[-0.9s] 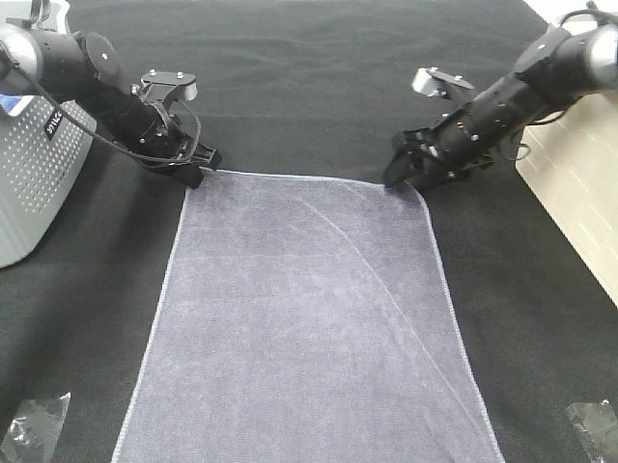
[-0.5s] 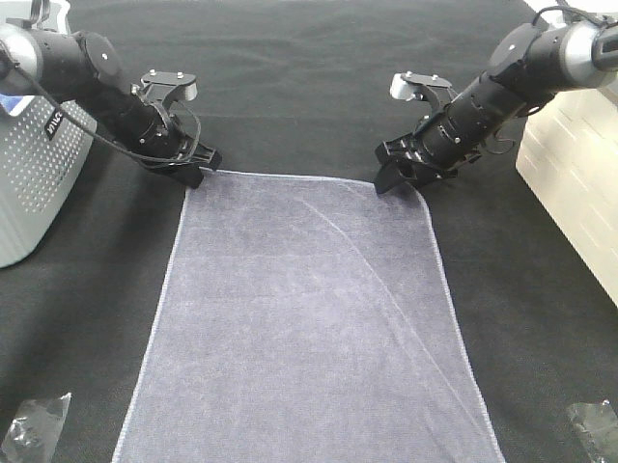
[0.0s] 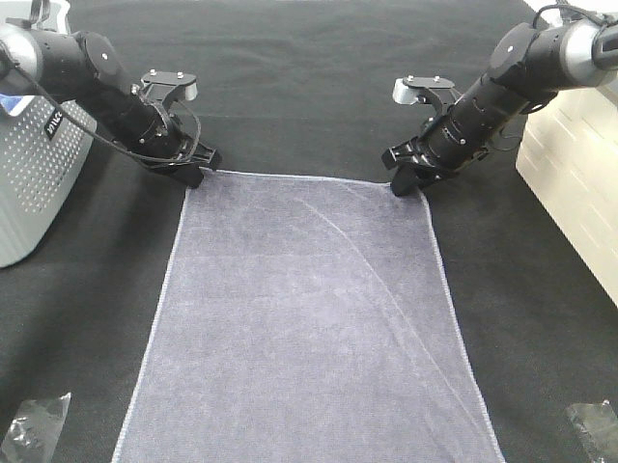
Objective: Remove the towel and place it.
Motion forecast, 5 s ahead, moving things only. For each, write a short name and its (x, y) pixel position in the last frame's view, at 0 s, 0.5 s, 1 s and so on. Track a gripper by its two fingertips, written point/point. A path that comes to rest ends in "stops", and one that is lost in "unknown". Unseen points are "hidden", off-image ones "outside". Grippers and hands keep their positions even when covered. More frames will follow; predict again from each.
grey towel: (307, 332) (307, 332) (309, 315) (310, 300) (311, 285) (312, 283) (313, 289) (314, 296) stops
left gripper: (196, 185)/(202, 179) (196, 185)/(202, 179) (198, 157)/(204, 151) (202, 125)/(208, 120) (207, 94)/(213, 89) (211, 91)/(216, 87) (214, 109)/(220, 104) (217, 126)/(223, 122) (219, 134)/(225, 129) (218, 134)/(223, 129) (211, 118)/(217, 113)
right gripper: (395, 193)/(402, 194) (405, 191)/(411, 193) (406, 144)/(411, 146) (403, 108)/(409, 112) (399, 78)/(405, 82) (396, 74)/(402, 78) (394, 87)/(399, 90) (391, 99)/(397, 103) (390, 108)/(396, 112) (392, 112)/(398, 116) (393, 96)/(406, 100)

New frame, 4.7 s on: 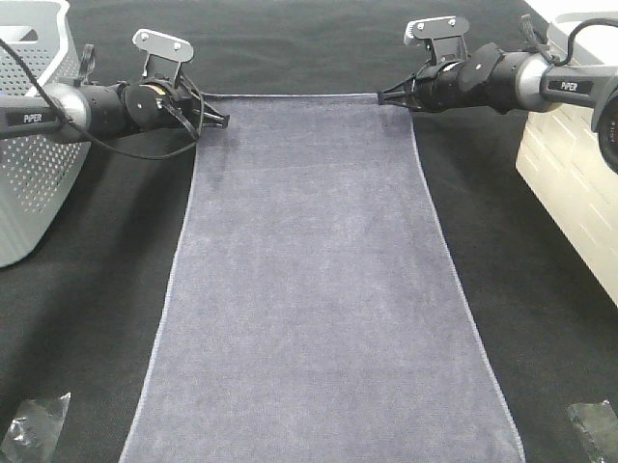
left gripper: (211, 130)/(217, 125) (211, 107)/(217, 101) (210, 85)/(217, 78) (206, 78)/(216, 70) (197, 104)/(215, 96) (194, 82)/(213, 76) outside outside outside outside outside
right gripper: (398, 106)/(404, 110) (388, 87)/(407, 90) (379, 68)/(411, 71) (372, 56)/(413, 58) (372, 57)/(411, 59) (383, 51)/(428, 53) outside outside outside outside outside

